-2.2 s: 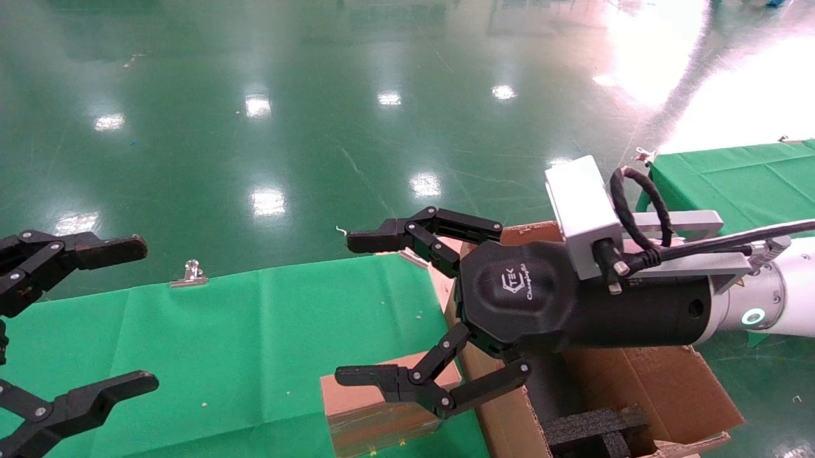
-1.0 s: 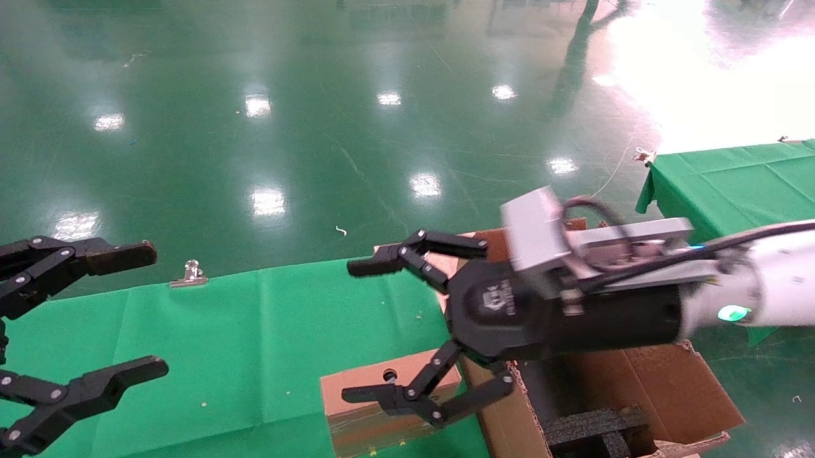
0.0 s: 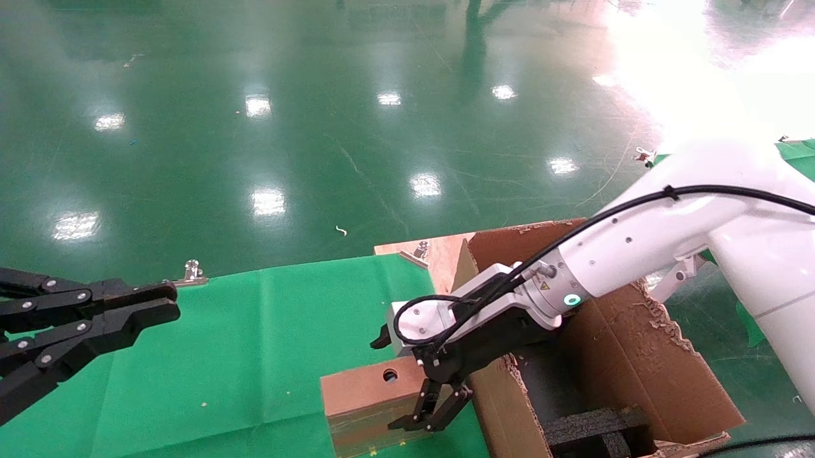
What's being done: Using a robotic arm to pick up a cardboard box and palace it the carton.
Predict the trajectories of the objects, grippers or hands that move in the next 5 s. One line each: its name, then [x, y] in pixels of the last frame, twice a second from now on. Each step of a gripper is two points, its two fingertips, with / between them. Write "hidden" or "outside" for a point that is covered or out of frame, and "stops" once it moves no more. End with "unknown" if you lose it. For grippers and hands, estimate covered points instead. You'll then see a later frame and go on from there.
small brown cardboard box: [388, 403] [388, 403] [388, 403] [388, 403] [390, 407] [386, 297] [446, 226] [572, 237] [626, 273] [633, 299] [658, 305]
robot's left gripper: [74, 339]/[72, 316] [74, 330]/[74, 324] [74, 336]/[72, 318] [68, 360]/[63, 299] [49, 393]/[44, 280] [39, 406]/[34, 275] stops
robot's right gripper: [393, 419]/[379, 354] [409, 417]/[388, 358] [410, 415]/[388, 360] [404, 411]/[388, 369] [397, 396]/[388, 374] [395, 291]/[388, 270] [444, 221]/[439, 198] [581, 227]/[579, 206] [630, 256]/[636, 240] [644, 281]/[655, 271] [664, 289]/[677, 282]

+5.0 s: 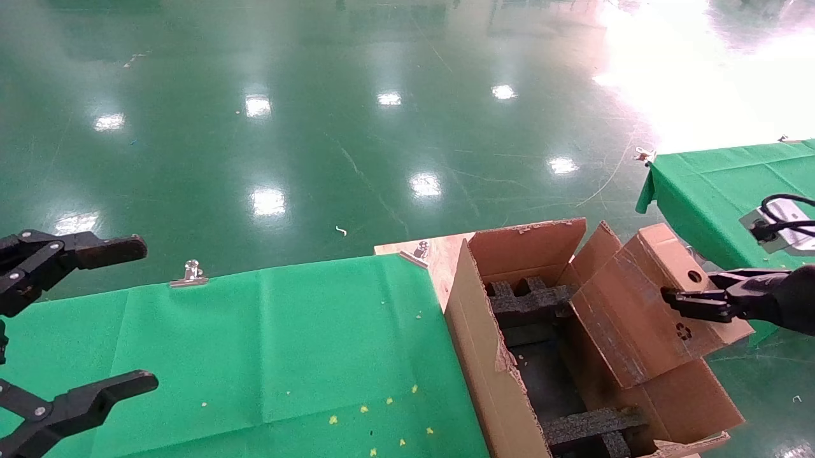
small brown cardboard box: [658, 305] [647, 299] [650, 302] [650, 307] [644, 315] [636, 320] [626, 321] [619, 329] [616, 340] [613, 350] [612, 355]
robot's right gripper: [664, 289]/[677, 282] [659, 285]/[673, 279] [660, 288]/[674, 283] [658, 288]/[672, 284] [653, 297]/[668, 293] [639, 300]/[652, 296] [628, 296]/[640, 291] [619, 307]/[630, 303] [613, 327]/[624, 323] [610, 344]/[621, 340] [608, 352]/[618, 347]

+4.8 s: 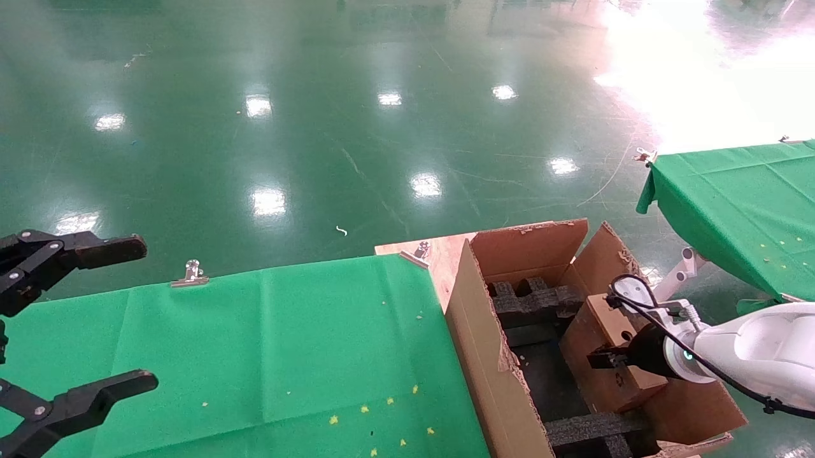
small brown cardboard box: [613, 354] [609, 356] [605, 358] [605, 358] [588, 362] [581, 364] stops
robot's right gripper: [609, 349]/[620, 345] [604, 355]/[614, 351] [599, 357]/[609, 353] [598, 358]/[614, 351] [591, 337]/[622, 326] [548, 256]/[588, 242] [493, 215]/[532, 202] [489, 222]/[529, 209] [460, 260]/[497, 242] [403, 300]/[435, 269] [350, 334]/[369, 266]

